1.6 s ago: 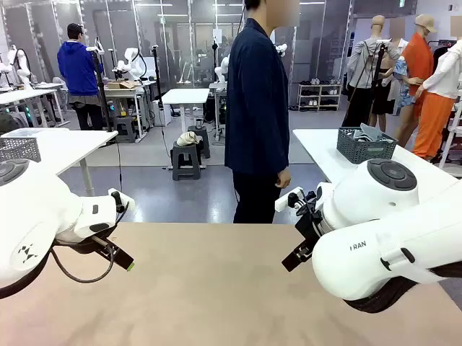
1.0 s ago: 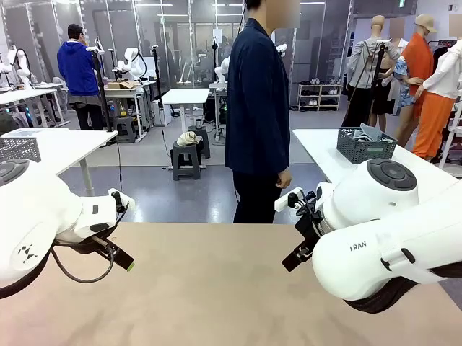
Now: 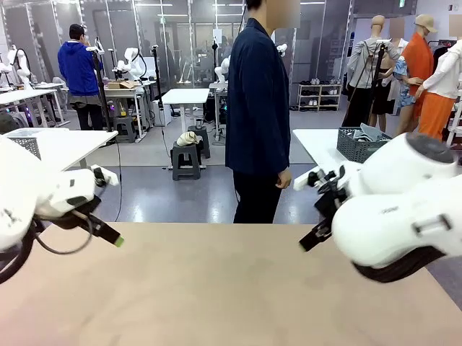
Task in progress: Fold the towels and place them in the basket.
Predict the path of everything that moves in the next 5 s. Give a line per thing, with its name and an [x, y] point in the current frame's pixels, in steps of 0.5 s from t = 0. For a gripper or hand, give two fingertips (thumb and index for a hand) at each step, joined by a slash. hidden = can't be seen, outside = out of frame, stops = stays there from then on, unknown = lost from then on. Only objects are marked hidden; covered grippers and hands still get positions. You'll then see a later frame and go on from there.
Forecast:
dark gray perforated basket: [366, 146] [366, 146] [366, 146] [366, 146] [366, 146] [366, 146] [366, 146] [359, 142] [350, 129] [344, 115] [352, 104]
light blue towel: [367, 135] [367, 135] [367, 135] [367, 135] [367, 135] [367, 135] [367, 135] [362, 132] [351, 120] [342, 107] [337, 116]
green towel: [370, 149] [370, 149] [370, 149] [370, 149] [370, 149] [370, 149] [370, 149] [363, 146] [354, 132] [347, 118] [344, 125]
pile of green and gray towels: [365, 143] [365, 143] [365, 143] [365, 143] [365, 143] [365, 143] [365, 143] [358, 139] [349, 126] [343, 113] [340, 121]
hand on the left: [289, 184]/[283, 188] [289, 184]/[284, 188] [290, 184]/[284, 188] [320, 168]/[316, 173] [349, 152]/[348, 159] [374, 139]/[375, 147] [383, 137]/[385, 146] [368, 134]/[372, 143] [359, 120]/[360, 129] [354, 106]/[352, 115] [361, 93]/[363, 103]
robot's left gripper: [119, 244]/[98, 231] [82, 213]/[64, 203] [43, 192]/[27, 183] [40, 190]/[24, 180] [38, 189]/[22, 179] outside outside outside outside outside outside
robot's right gripper: [328, 231]/[303, 247] [380, 205]/[359, 221] [412, 187]/[390, 204] [414, 184]/[391, 202] [414, 183]/[392, 201] outside/[449, 141] outside outside outside outside outside

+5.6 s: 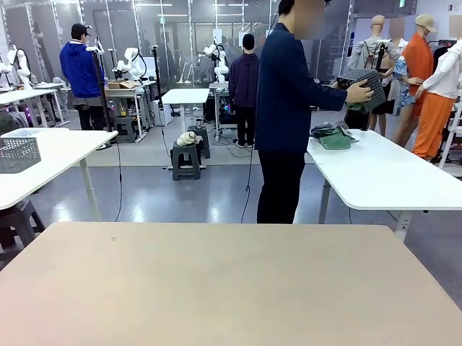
dark gray perforated basket: [361, 89] [360, 87] [355, 105] [358, 142] [378, 163] [411, 170] [422, 172] stops
hand on the left: [367, 81]/[373, 91] [367, 78]/[373, 89] [364, 97]/[366, 106] [350, 139]/[347, 148] [303, 185]/[298, 192] [288, 197]/[283, 203] [293, 195]/[288, 201] [304, 201]/[297, 208] [312, 206]/[305, 212] [304, 191]/[297, 196] [305, 164]/[300, 170]
hand on the right: [336, 82]/[341, 85] [335, 80]/[340, 83] [339, 91]/[343, 95] [345, 125]/[353, 123] [361, 145]/[373, 141] [392, 148]/[405, 146] [396, 146]/[407, 143] [360, 142]/[368, 139] [323, 136]/[329, 133] [318, 124]/[325, 123] [322, 128]/[330, 123]

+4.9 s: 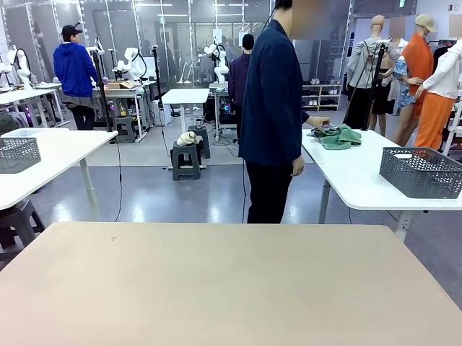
light blue towel: [326, 132] [326, 131] [326, 111] [305, 122] [279, 140] [240, 164] [209, 189] [205, 211] [209, 297] [206, 290] [208, 289]
hand on the left: [302, 169]/[297, 174] [316, 142]/[312, 150] [320, 120]/[317, 129] [302, 113]/[300, 125] [280, 111]/[279, 125] [237, 127]/[236, 138] [186, 141]/[184, 149] [142, 132]/[139, 144] [154, 244]/[154, 255] [159, 239]/[160, 249] [163, 225]/[163, 235]
hand on the right: [322, 129]/[330, 124] [324, 124]/[330, 120] [323, 95]/[329, 92] [305, 99]/[311, 100] [284, 112]/[288, 118] [260, 139]/[263, 148] [254, 152]/[256, 164] [276, 134]/[280, 146] [268, 243]/[269, 254] [261, 239]/[264, 248] [274, 217]/[277, 224]

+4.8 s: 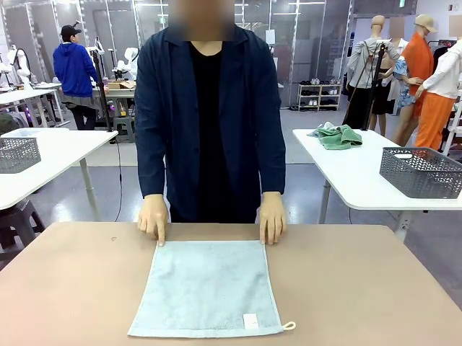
green towel: [340, 139] [340, 139] [340, 139] hidden hidden hidden [348, 108] hidden [329, 140] [326, 144] [328, 146]
hand on the left: [162, 235]/[162, 246] [165, 210]/[166, 218] [193, 223]/[189, 229] [231, 210]/[225, 216] [268, 198]/[261, 204] [305, 185]/[297, 191] outside outside [333, 118]/[328, 126] [324, 138]/[320, 145] [329, 138]/[327, 144]
hand on the right: [262, 235]/[263, 244] [291, 189]/[297, 195] [266, 174]/[268, 180] outside outside outside [346, 88]/[351, 81] outside [328, 105]/[335, 102] [317, 114]/[322, 111] outside
robot's left gripper: outside outside outside outside/[10, 199] outside/[27, 212] outside/[31, 216] outside/[36, 221] [57, 322]/[83, 274] [114, 345]/[128, 300] [137, 337]/[149, 295] [137, 336]/[148, 293]
robot's right gripper: outside outside [441, 80]/outside [345, 172]/[367, 209] [345, 209]/[358, 249] [344, 212]/[355, 251] [340, 216]/[353, 255] [306, 256]/[313, 296] [273, 290]/[274, 329] [268, 297]/[269, 336] [268, 297]/[269, 336]

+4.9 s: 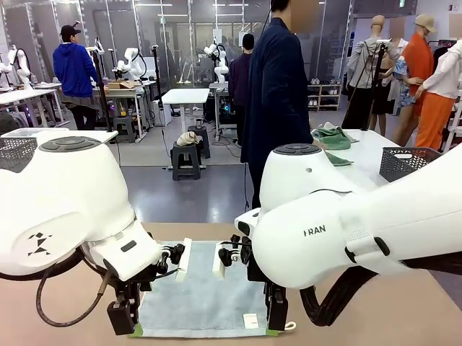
green towel: [324, 149] [343, 134] [372, 122] [363, 143] [342, 159] [337, 158] [339, 158] [339, 159] [340, 161] [339, 152] [337, 149]
hand on the left: [320, 143]/[318, 150] [364, 115]/[364, 123] [385, 103]/[385, 112] [357, 135]/[355, 143] [344, 152]/[341, 160] [357, 150]/[353, 158] [370, 156]/[365, 165] [369, 164]/[363, 171] [360, 167]/[355, 173] [344, 165]/[339, 173] [335, 164]/[330, 172]
hand on the right: outside [354, 94]/[359, 89] [353, 96]/[358, 92] outside outside outside outside outside outside [328, 128]/[341, 125] [330, 136]/[341, 133]
robot's left gripper: [137, 336]/[148, 294] [138, 336]/[149, 295] [140, 344]/[151, 304] outside/[148, 310] outside/[145, 315] outside/[143, 317] outside/[144, 315] outside/[145, 318] [135, 345]/[144, 319] [141, 332]/[143, 325] [142, 328]/[142, 326]
robot's right gripper: [268, 297]/[269, 336] [268, 302]/[270, 340] [268, 310]/outside [269, 313]/outside [271, 315]/outside [270, 317]/outside [270, 316]/outside [269, 318]/outside [269, 319]/[271, 343] [269, 325]/[269, 331] [269, 326]/[269, 328]

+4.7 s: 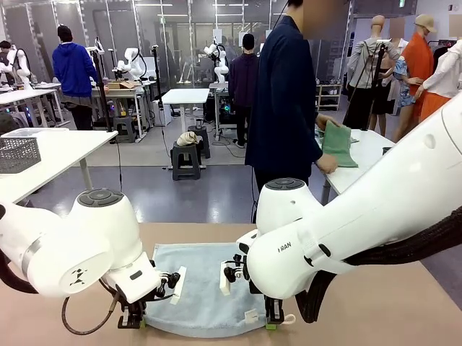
light blue towel: [207, 290] [207, 285] [207, 280] [206, 275] [207, 275] [207, 273] [207, 272] [208, 269] [208, 267] stops
green towel: [337, 146] [337, 151] [338, 155] [338, 156] [337, 156] [333, 153] hidden [365, 183] [368, 184] [373, 186] [373, 186]
hand on the left: [336, 164]/[331, 172] [334, 164]/[330, 172] [332, 164]/[328, 171] [334, 158]/[332, 166] [344, 156]/[341, 164] [338, 154]/[335, 161] outside [367, 185]/[362, 190] [370, 186]/[366, 193] [374, 189]/[370, 197] outside
hand on the right: [328, 128]/[341, 125] [331, 142]/[342, 139] [334, 155]/[343, 152] [339, 157]/[346, 157] outside outside outside outside outside outside [318, 138]/[323, 135]
robot's left gripper: [142, 328]/[142, 327] [141, 328]/[142, 326] [141, 310]/[141, 309] [137, 295]/[138, 294] [137, 295]/[138, 294] [141, 280]/[142, 278] [155, 270]/[155, 269] [155, 260]/[155, 258] [155, 262]/[156, 260] [157, 258]/[157, 257] [154, 261]/[154, 255]
robot's right gripper: [269, 327]/[269, 327] [269, 327]/[269, 328] [269, 314]/[269, 315] [270, 295]/[270, 296] [270, 295]/[270, 296] [267, 284]/[268, 285] [263, 258]/[263, 259] [261, 249]/[261, 250] [259, 249]/[259, 250] [258, 249]/[259, 250] [258, 249]/[259, 255]

